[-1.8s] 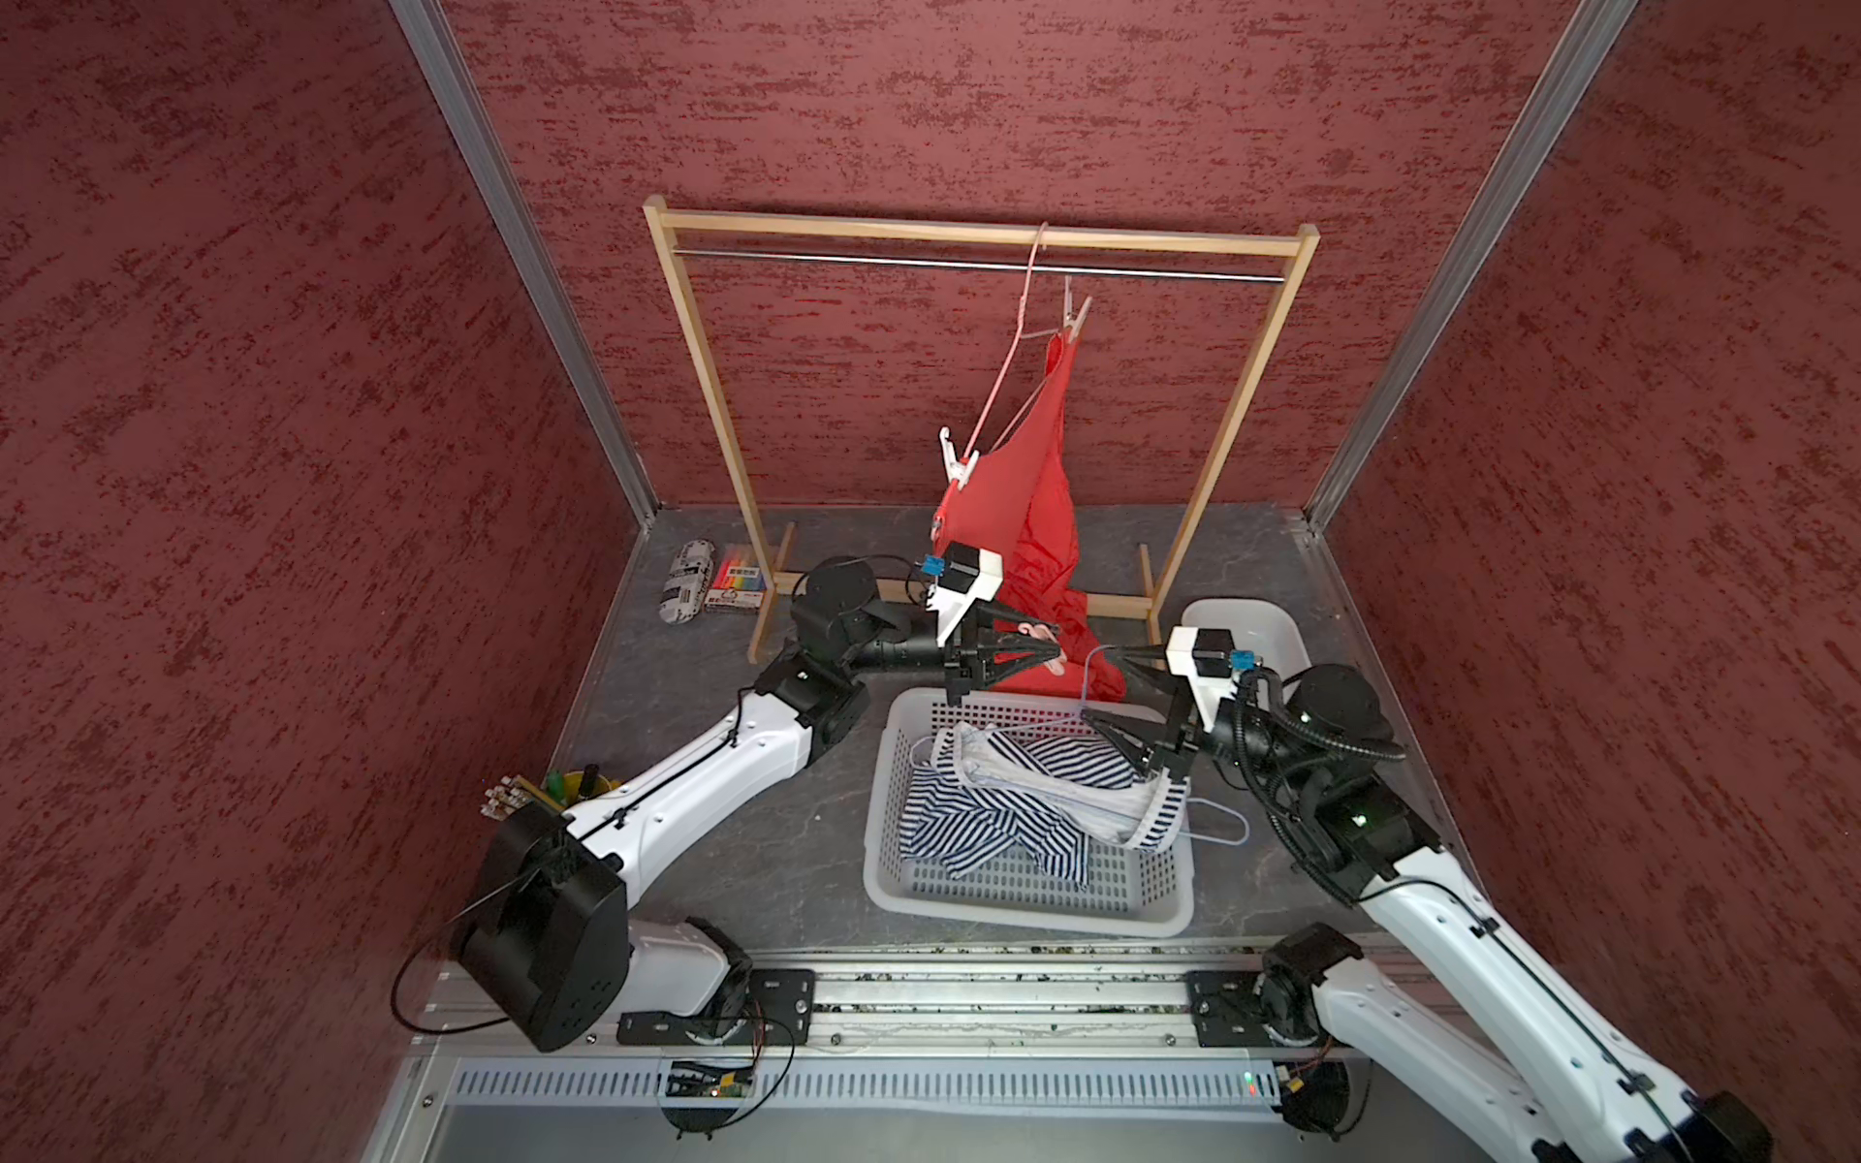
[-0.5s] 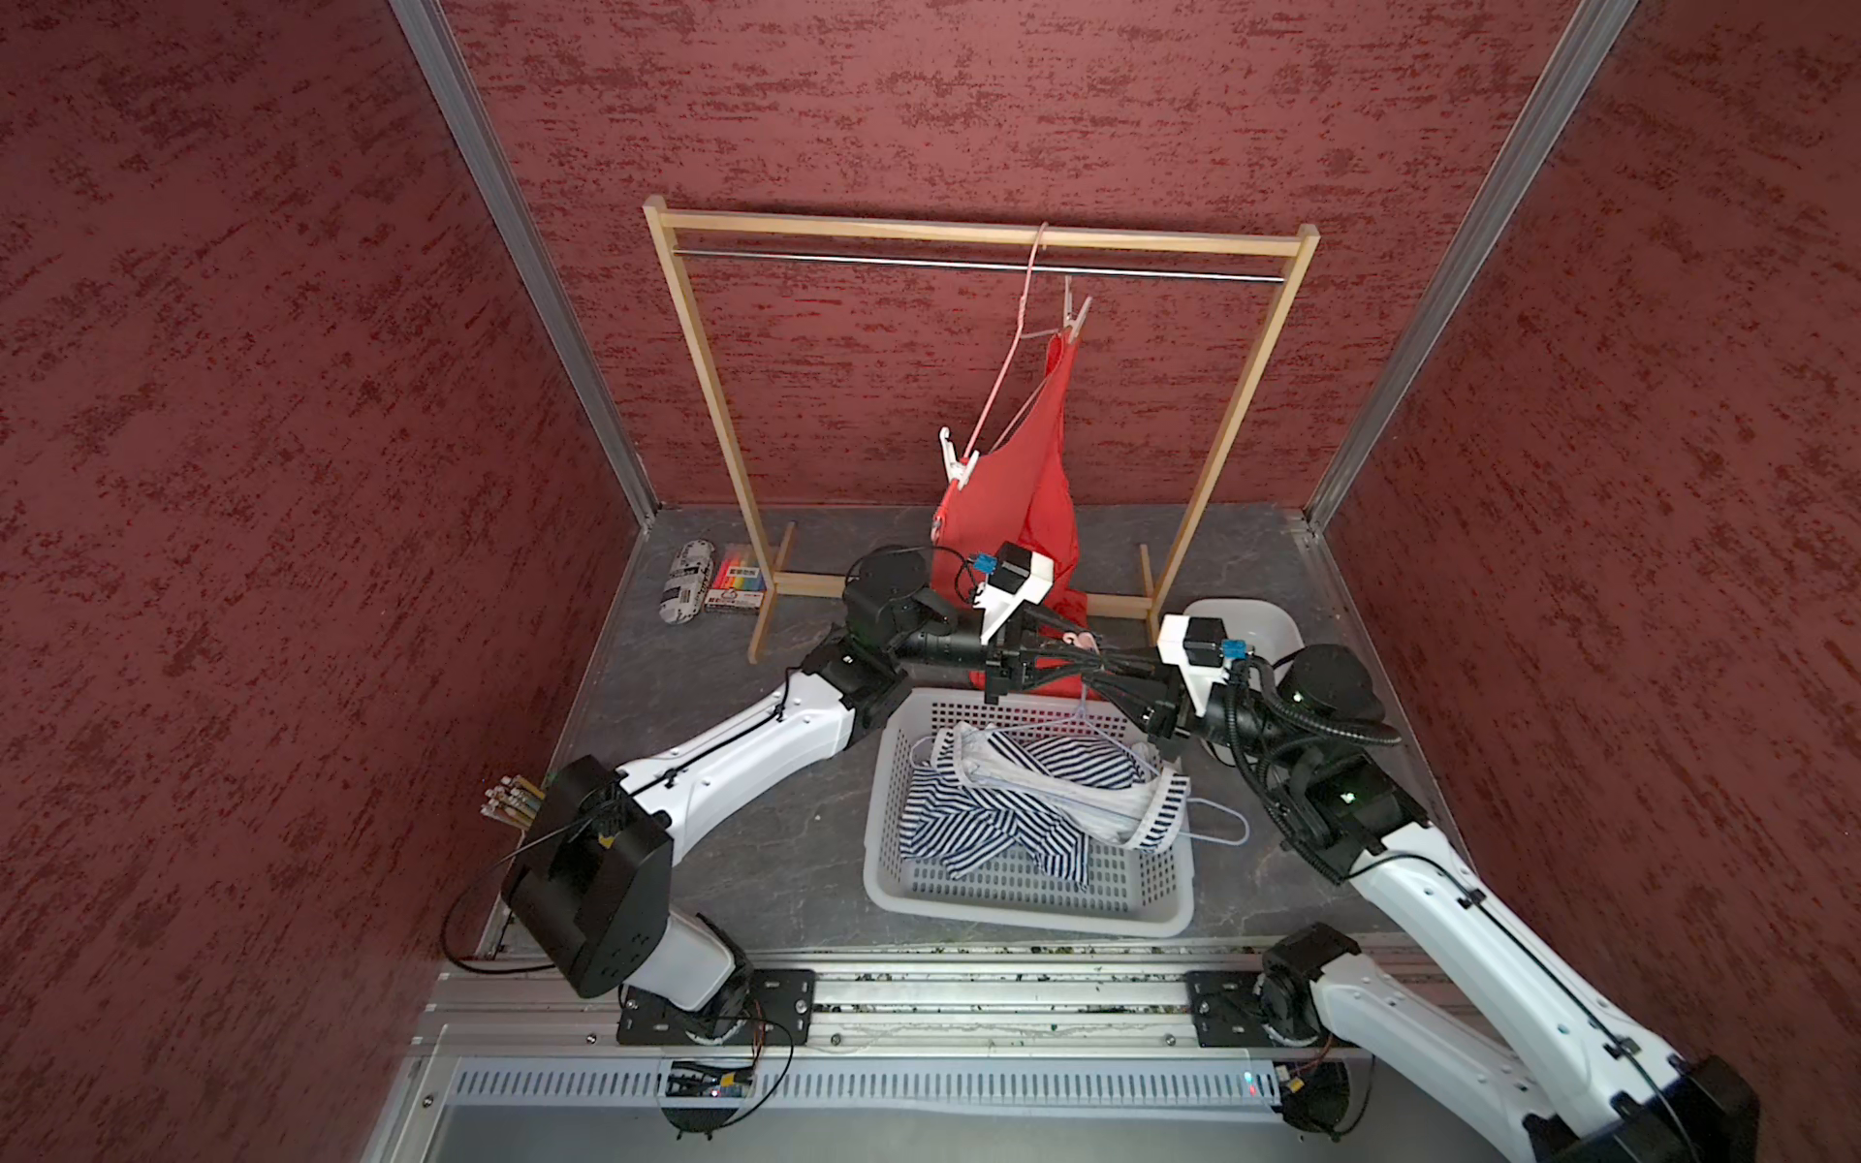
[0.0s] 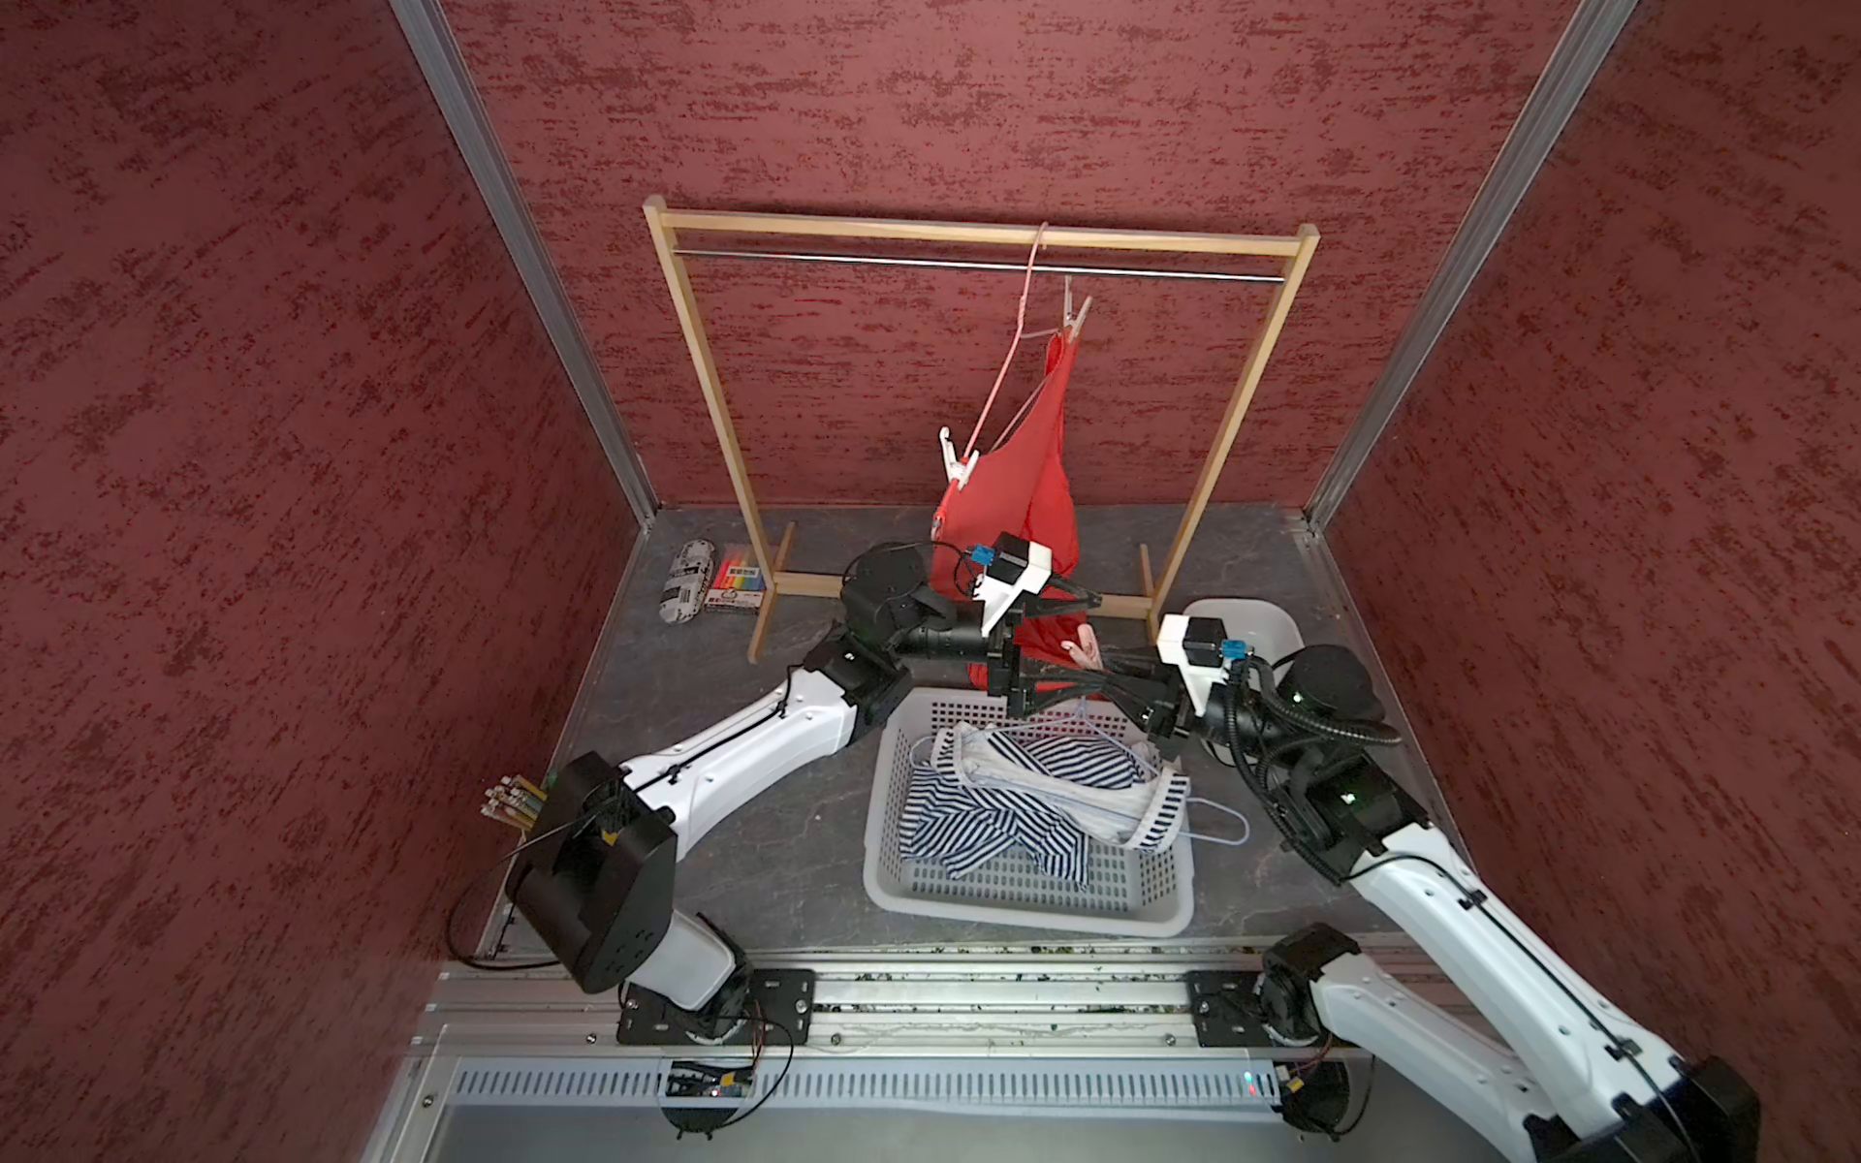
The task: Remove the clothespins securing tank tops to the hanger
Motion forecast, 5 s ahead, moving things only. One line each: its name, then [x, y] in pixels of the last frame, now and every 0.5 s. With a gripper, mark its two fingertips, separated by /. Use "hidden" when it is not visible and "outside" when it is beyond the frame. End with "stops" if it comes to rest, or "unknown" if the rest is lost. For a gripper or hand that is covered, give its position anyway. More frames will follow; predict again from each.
pink clothespin: [1082, 648] [1169, 631] [1186, 656] [1203, 680] [1213, 695] hidden hidden hidden hidden hidden hidden
light blue wire hanger: [1085, 762] [1085, 762] [1085, 762] [1085, 762] [1085, 762] [1085, 762] [1085, 762] [1085, 762] [1087, 774] [1089, 790] [1090, 800]
robot's left gripper: [1099, 602]/[1101, 682] [1037, 602]/[1047, 687] [1021, 645]/[1028, 728] [1015, 671]/[1035, 744] [1006, 671]/[1034, 739] [1004, 668]/[1026, 737] [1003, 670]/[1024, 744] [999, 678]/[1021, 753] [993, 680]/[1017, 756] [974, 671]/[1001, 739] [975, 668]/[1001, 737]
robot's right gripper: [1082, 673]/[1088, 656] [1159, 659]/[1173, 650] [1255, 654]/[1272, 657] [1249, 666]/[1264, 669] [1223, 682]/[1255, 688] [1187, 635]/[1218, 630] [1102, 679]/[1128, 667] [1099, 721]/[1129, 715] [1087, 753]/[1108, 748] [1078, 747]/[1088, 742] [1084, 770]/[1107, 764]

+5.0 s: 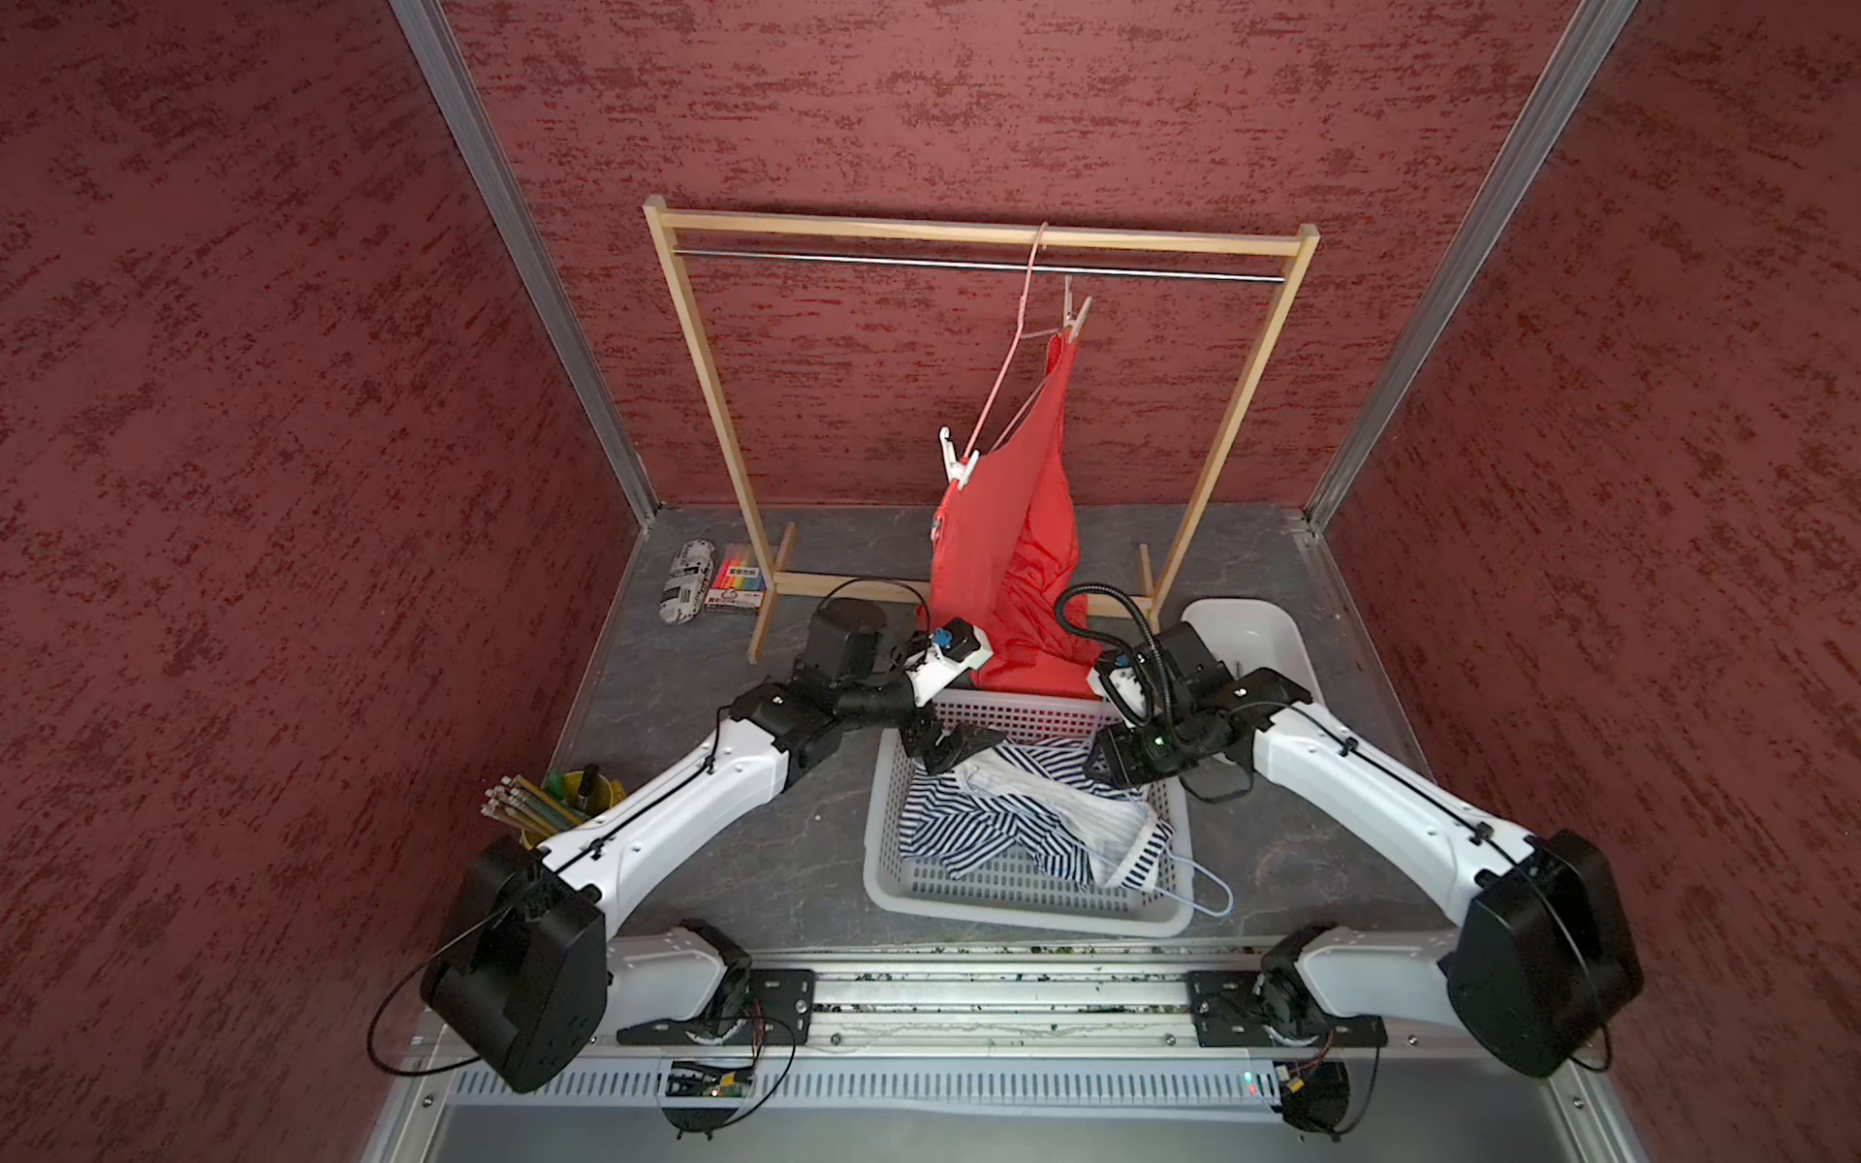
navy and white striped tank top: [1032, 811] [1029, 814] [1028, 804] [1033, 790] [1038, 788] [1027, 786] [1014, 785] [1010, 782] [1006, 770] [1021, 800] [1035, 803]
light blue wire hanger: [1090, 800] [1085, 808] [1093, 781] [1124, 753] [1137, 747] [1122, 744] [1104, 741] [1097, 739] [1119, 716] [1080, 677] [1073, 683]
robot's left gripper: [975, 667]/[1001, 737] [974, 665]/[1001, 735] [974, 662]/[1004, 731] [944, 648]/[1006, 703] [949, 669]/[1018, 702] [942, 649]/[957, 653] [908, 667]/[912, 668] [890, 664]/[898, 666] [848, 633]/[849, 633] [982, 704]/[983, 705] [933, 753]/[1000, 780]
robot's right gripper: [1084, 773]/[1107, 767] [1082, 788]/[1084, 787] [1074, 727]/[1077, 725] [1124, 717]/[1128, 714] [1136, 725]/[1139, 722] [1143, 732]/[1146, 728] [1130, 730]/[1133, 725] [1122, 738]/[1124, 733] [1159, 720]/[1162, 715] [1111, 673]/[1114, 669] [1105, 687]/[1108, 683]

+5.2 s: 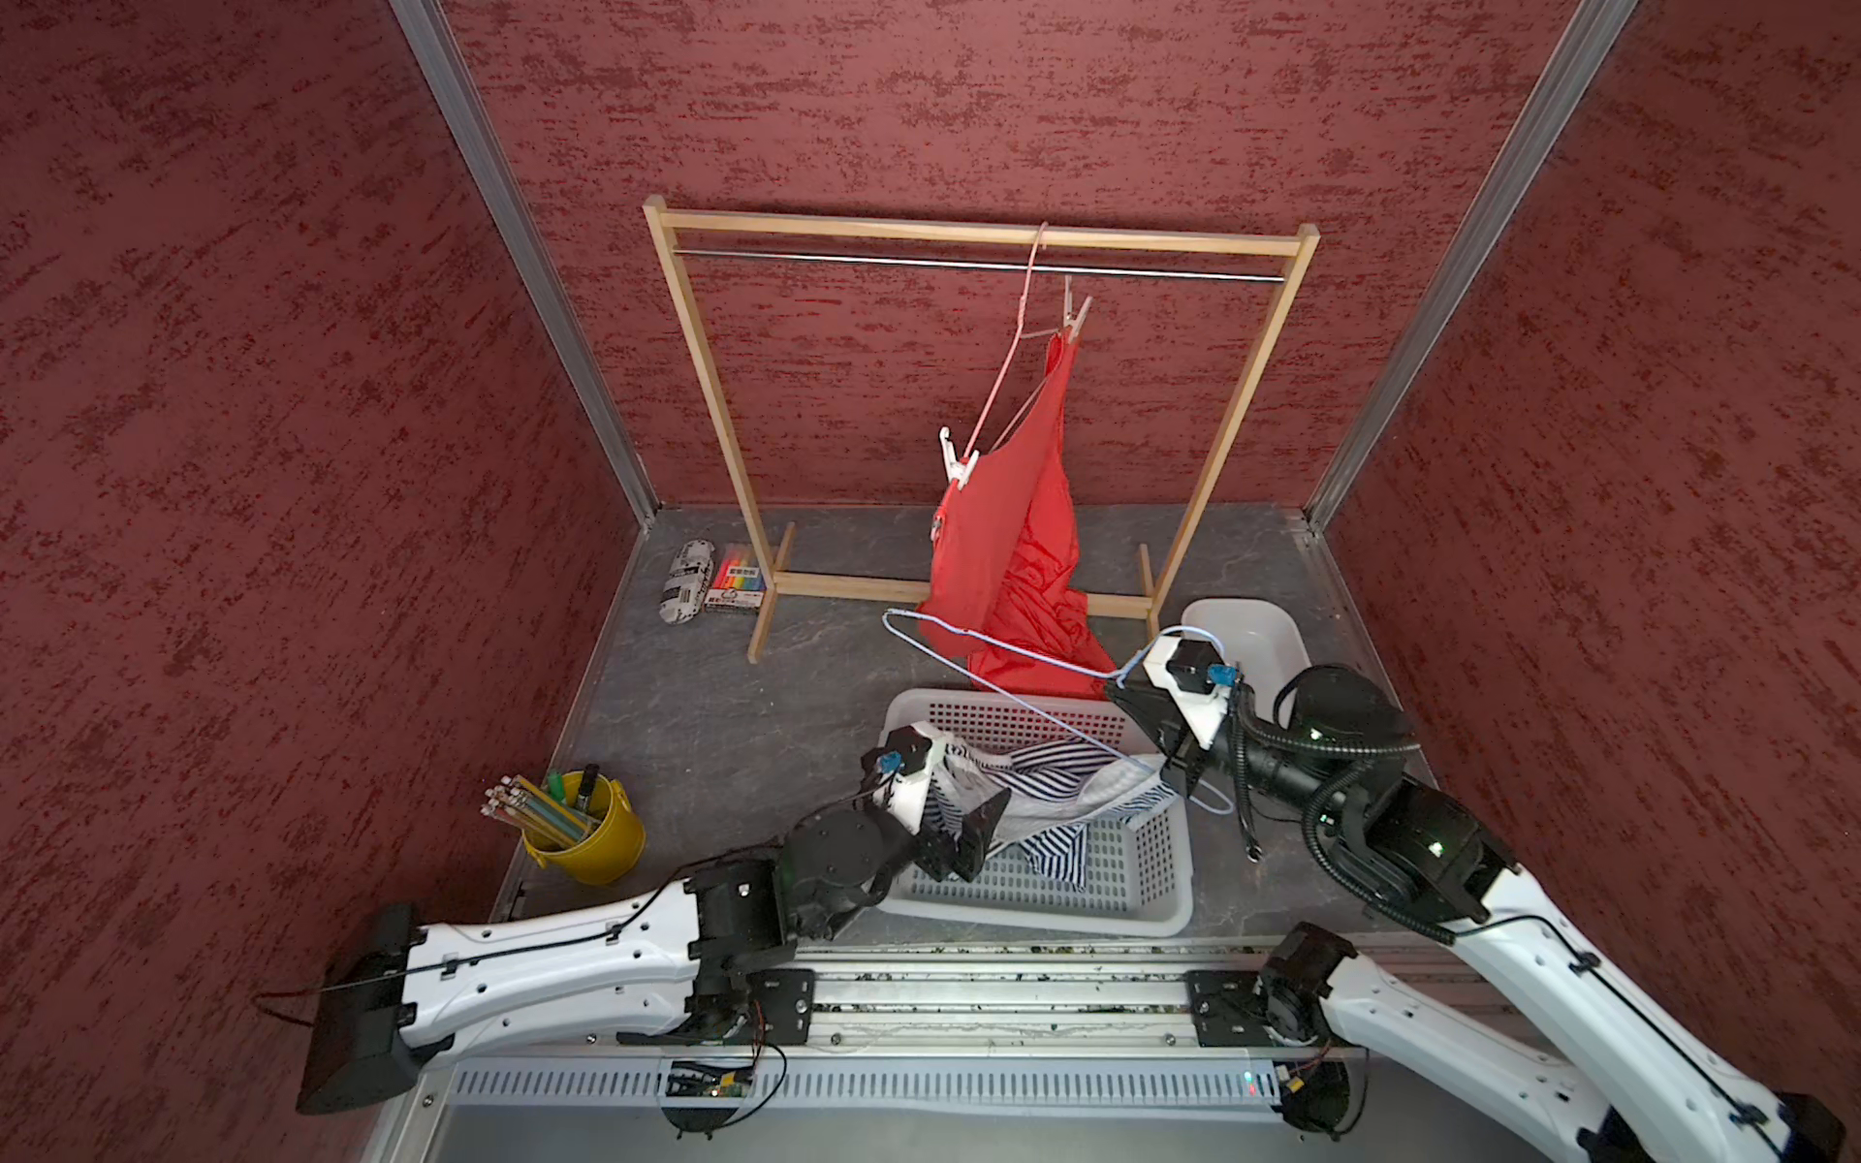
light blue wire hanger: [1073, 689] [1079, 677] [1080, 701] [1080, 731] [1073, 730] [1062, 719] [1046, 703] [1031, 688] [1025, 671] stops
robot's left gripper: [938, 744]/[1007, 793] [929, 719]/[998, 775] [918, 696]/[989, 776] [975, 656]/[1017, 754] [1001, 710]/[1014, 756] [983, 700]/[998, 744] [958, 706]/[977, 746] [927, 676]/[953, 709] [928, 664]/[955, 696] stops
robot's right gripper: [1105, 690]/[1108, 685] [1111, 681]/[1114, 676] [1105, 693]/[1108, 688] [1079, 733]/[1081, 728] [1072, 733]/[1073, 727] [1062, 745]/[1073, 704] [1114, 724]/[1165, 655] [1117, 728]/[1176, 703] [1125, 729]/[1186, 717] [1081, 731]/[1141, 707] [1110, 714]/[1128, 709]

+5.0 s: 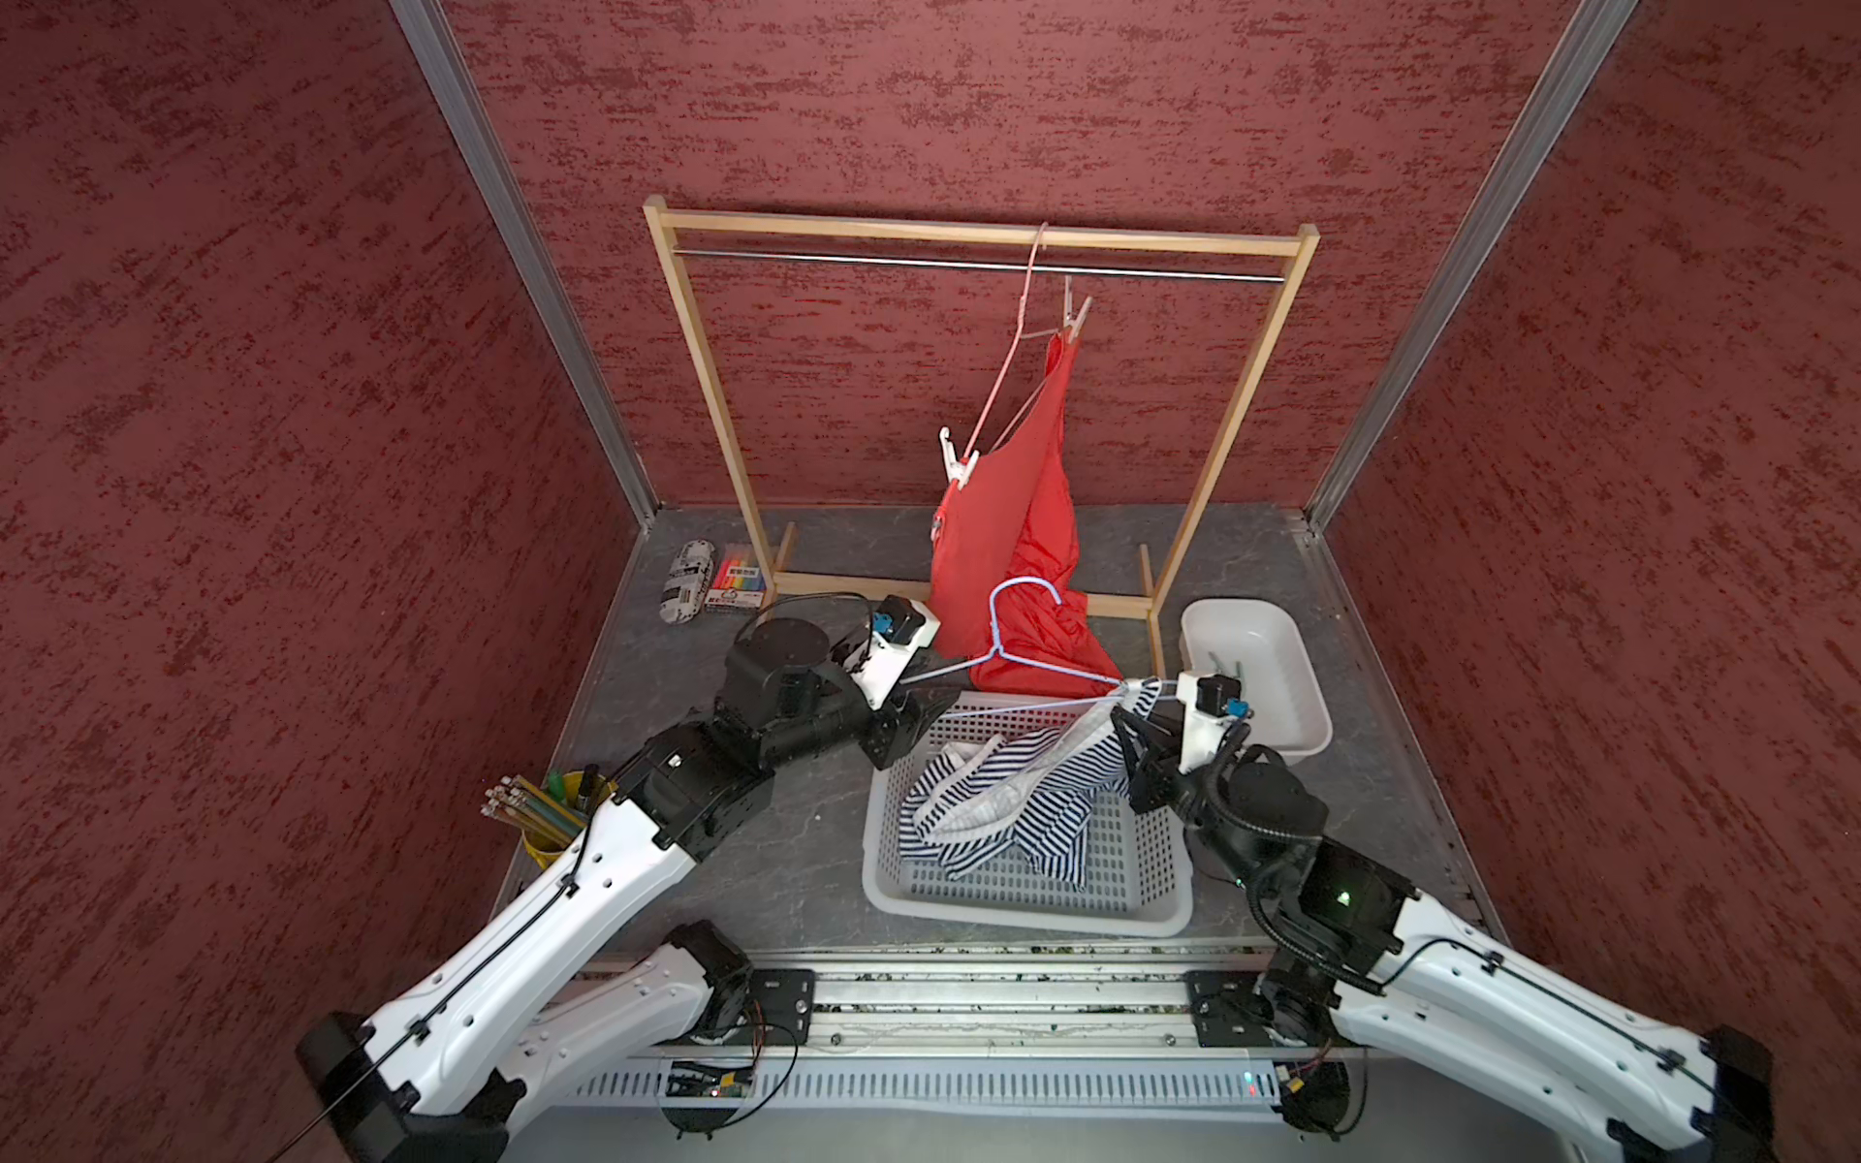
light blue wire hanger: [1027, 660] [1014, 672] [991, 677] [952, 637] [888, 594] [800, 566] [779, 509] [823, 401] [840, 338] [856, 308] [866, 308]
white hooked clothespin: [954, 459] [954, 459] [954, 459] [954, 459] [946, 456] [923, 444] [920, 441] [938, 454] stops
robot's left gripper: [930, 664]/[957, 695] [923, 662]/[950, 691] [877, 662]/[908, 690] [846, 635]/[881, 655] [778, 652]/[819, 661] [712, 615]/[758, 612] [652, 599]/[702, 594] [726, 505]/[776, 503] [735, 434]/[780, 427] [764, 376]/[805, 367] [772, 363]/[811, 355]
robot's right gripper: [1111, 714]/[1125, 710] [1159, 706]/[1162, 706] [1151, 713]/[1154, 712] [1073, 773]/[1075, 772] [1039, 796]/[1089, 757] [1031, 751]/[1080, 694] [1036, 744]/[1086, 688] [1018, 710]/[1070, 656] [1023, 684]/[1075, 635] [1031, 670]/[1085, 624] [1030, 668]/[1083, 624]

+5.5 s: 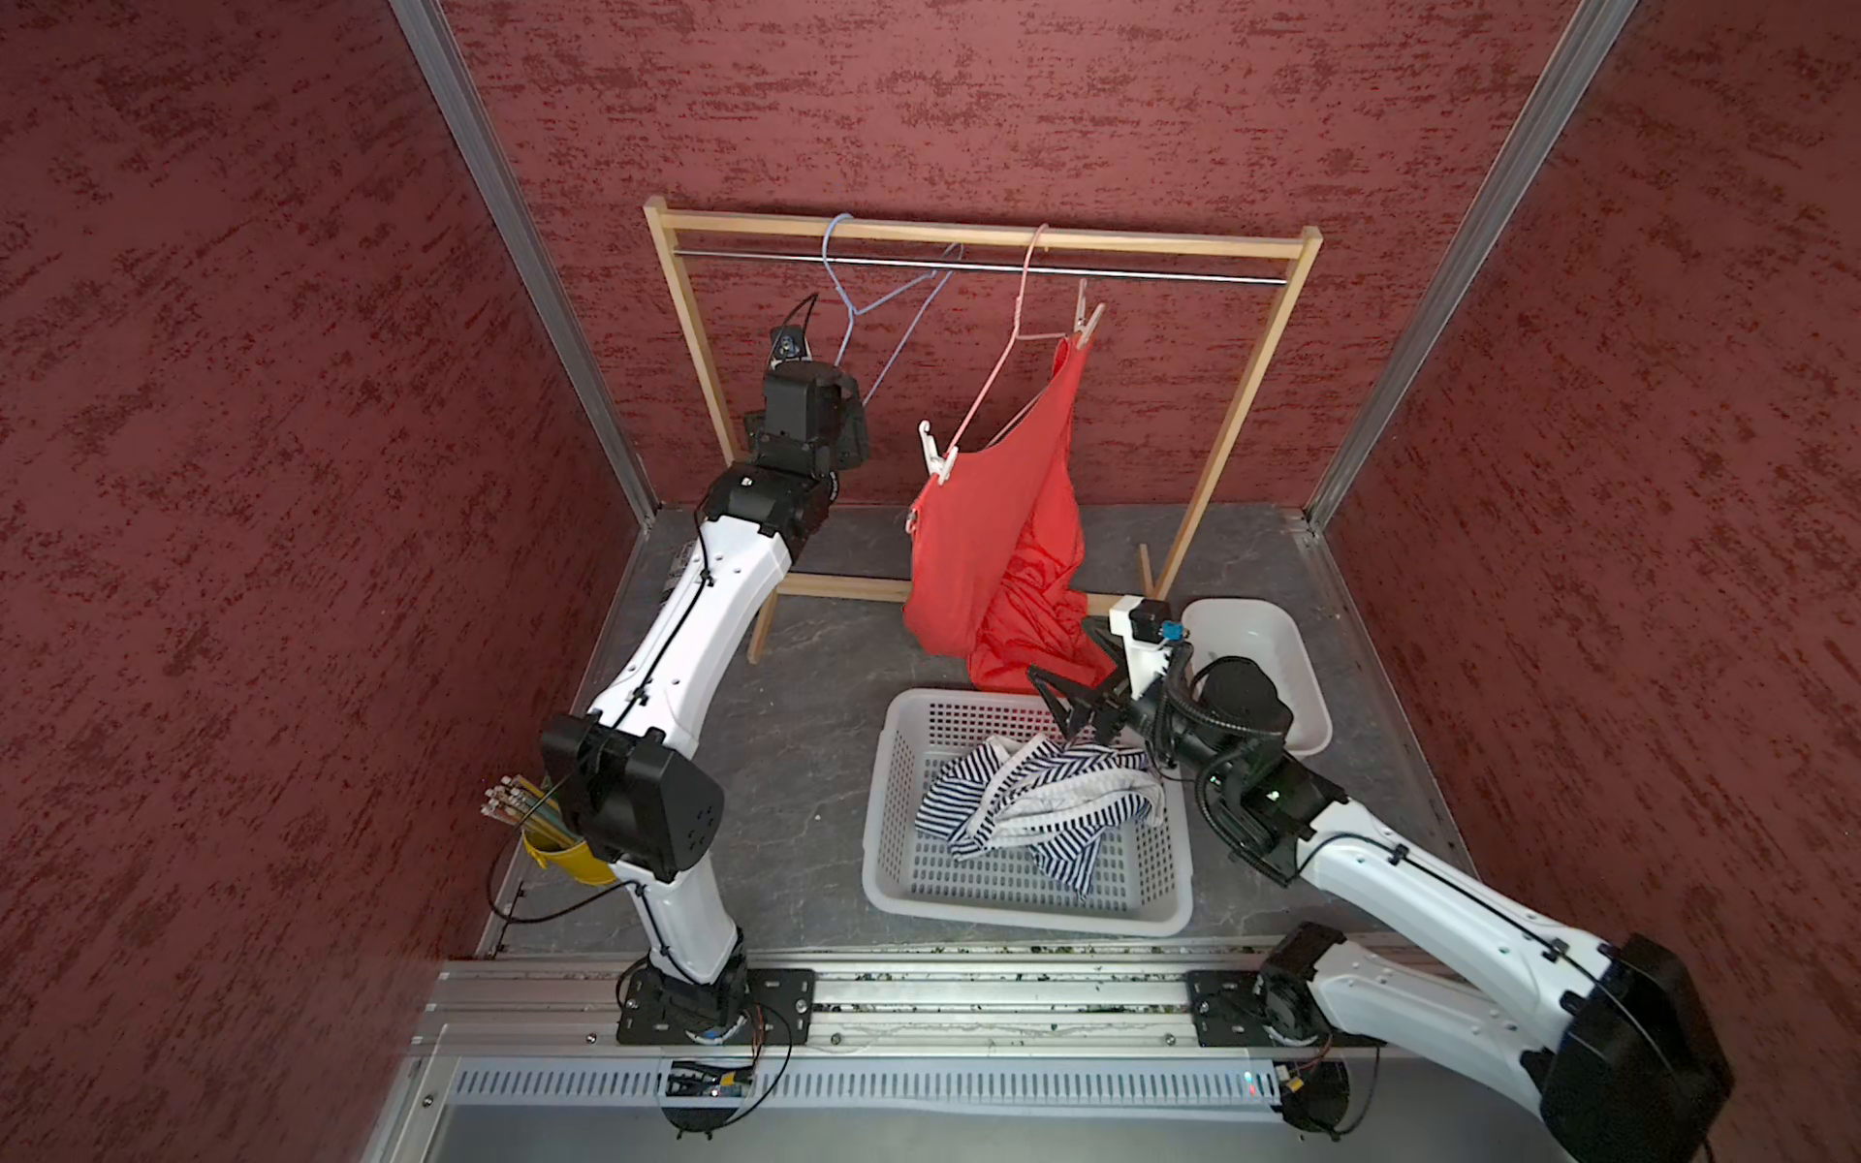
light blue wire hanger: [875, 308] [848, 334] [837, 346] [852, 337] [869, 340] [852, 350] stops
robot's left gripper: [772, 416]/[839, 408] [724, 415]/[821, 408] [717, 440]/[825, 450] [854, 426]/[943, 468] [916, 427]/[997, 470] [919, 337]/[1008, 379] [950, 377]/[1019, 416] [960, 386]/[997, 409] [947, 370]/[1018, 416] [819, 356]/[918, 399] [862, 452]/[938, 489]
robot's right gripper: [1030, 668]/[1082, 624] [1028, 674]/[1078, 629] [1035, 649]/[1086, 606] [1065, 598]/[1112, 567] [1082, 606]/[1128, 582] [1090, 613]/[1134, 592] [1089, 623]/[1132, 604] [1088, 627]/[1131, 610] [1084, 628]/[1126, 613] [1077, 634]/[1114, 618] [1073, 636]/[1108, 618]

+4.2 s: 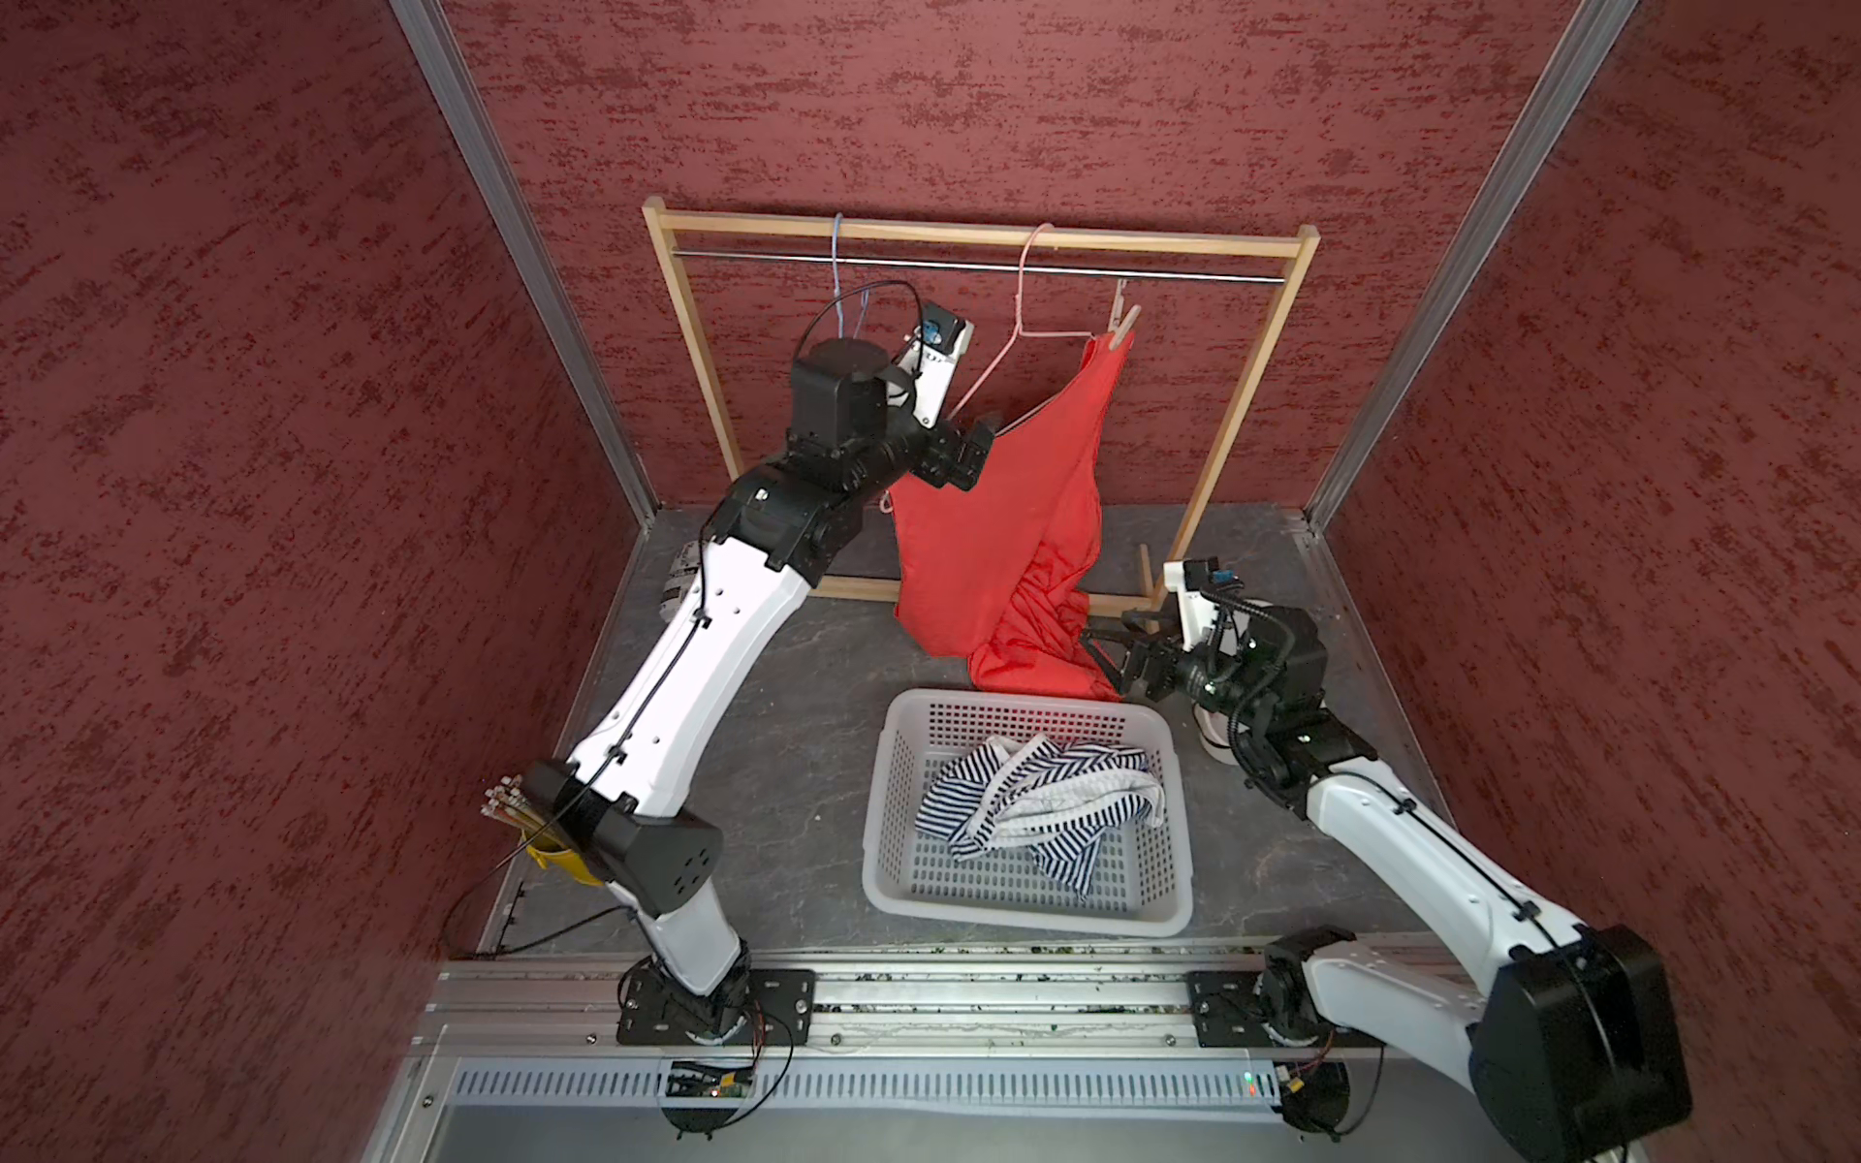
red tank top: [1009, 544] [1012, 544] [1012, 544] [1012, 544] [1003, 534] [992, 523] [986, 544] [981, 559] [994, 532] [1025, 464] [1026, 404]
pink wire hanger: [1009, 366] [1012, 366] [1012, 366] [1012, 366] [987, 350] [968, 326] [965, 362] [950, 389] [939, 342] [943, 220] [938, 109]
white hooked clothespin: hidden [922, 445] [922, 445] [924, 447] [911, 435] [881, 419] [855, 457] [810, 501] [762, 492] [731, 413] [690, 317]
beige clothespin: [1122, 317] [1114, 314] [1114, 314] [1114, 314] [1072, 296] [1064, 282] [1072, 309] [1085, 316] [1138, 234] [1227, 76] hidden
robot's left gripper: [917, 369]/[996, 415] [795, 393]/[891, 436] [858, 465]/[927, 498] [885, 466]/[933, 491] [908, 474]/[911, 475] [892, 450]/[895, 451] [883, 457]/[886, 459] [848, 558]/[850, 560] [792, 555]/[796, 558] [780, 473]/[783, 476] [771, 360]/[775, 363]

